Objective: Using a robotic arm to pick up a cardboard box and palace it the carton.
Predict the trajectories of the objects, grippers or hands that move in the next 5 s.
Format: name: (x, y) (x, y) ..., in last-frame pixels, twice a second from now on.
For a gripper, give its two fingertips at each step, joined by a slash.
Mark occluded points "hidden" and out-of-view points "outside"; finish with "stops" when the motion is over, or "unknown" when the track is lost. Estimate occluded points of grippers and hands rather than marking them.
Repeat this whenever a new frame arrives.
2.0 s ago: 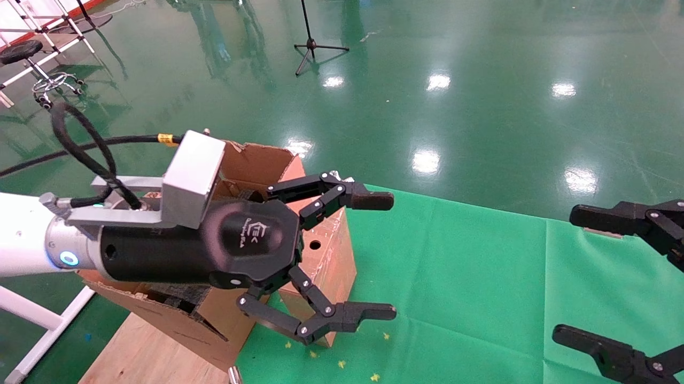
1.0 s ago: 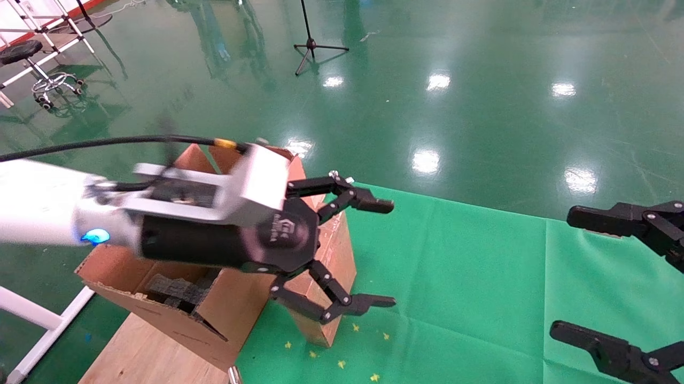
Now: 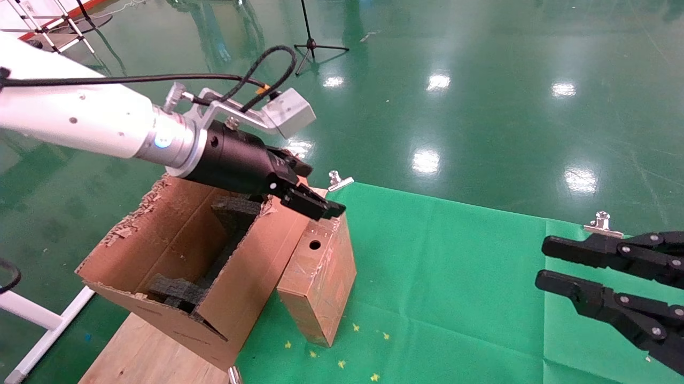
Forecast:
small flat cardboard box: (317, 273) (317, 273) (317, 273) (317, 273) (317, 273) (315, 273) (296, 222) (237, 160) (150, 196) (155, 218) (167, 219)
robot's left gripper: (343, 222)/(325, 183) (345, 231)/(316, 203) (342, 255)/(313, 227) (333, 264)/(307, 234) (333, 263)/(307, 234) (332, 261)/(312, 238) (326, 230)/(315, 218) (227, 101)/(220, 95) (159, 151)/(153, 145) (148, 182)/(141, 178) (162, 181)/(155, 177)
robot's right gripper: (648, 322)/(654, 272) (644, 301)/(646, 289) (644, 298)/(645, 292) (644, 297)/(645, 292) (644, 302)/(646, 288) (647, 320)/(653, 274) (662, 350)/(671, 257) (676, 368)/outside stops

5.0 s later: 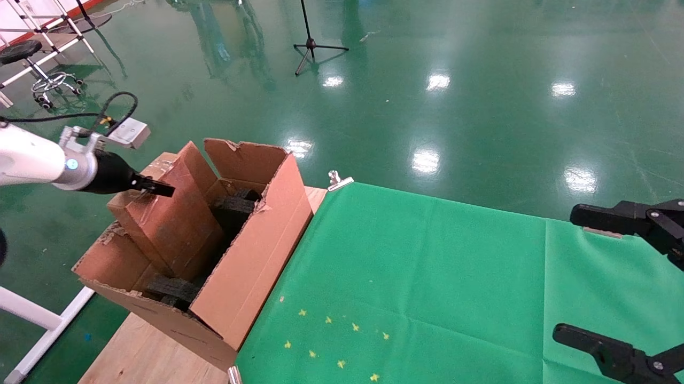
small flat cardboard box: (167, 219) (176, 232) (178, 249) (187, 256) (205, 267) (212, 271) stops
robot's left gripper: (162, 181)/(155, 177) (178, 211)/(173, 208) (178, 232)/(173, 229) (178, 232)/(173, 228) (181, 234)/(169, 227) (194, 196)/(172, 184) (195, 161)/(167, 143) (222, 165)/(196, 146) (285, 174)/(264, 151) (340, 194)/(323, 159) (380, 246)/(372, 183)

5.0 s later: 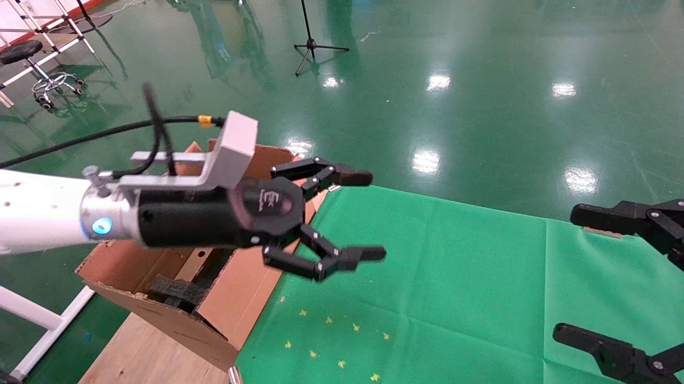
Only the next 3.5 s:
robot's left gripper: (380, 246)/(372, 183) (390, 317)/(392, 217) (390, 310)/(391, 214) (389, 304)/(390, 211) stops

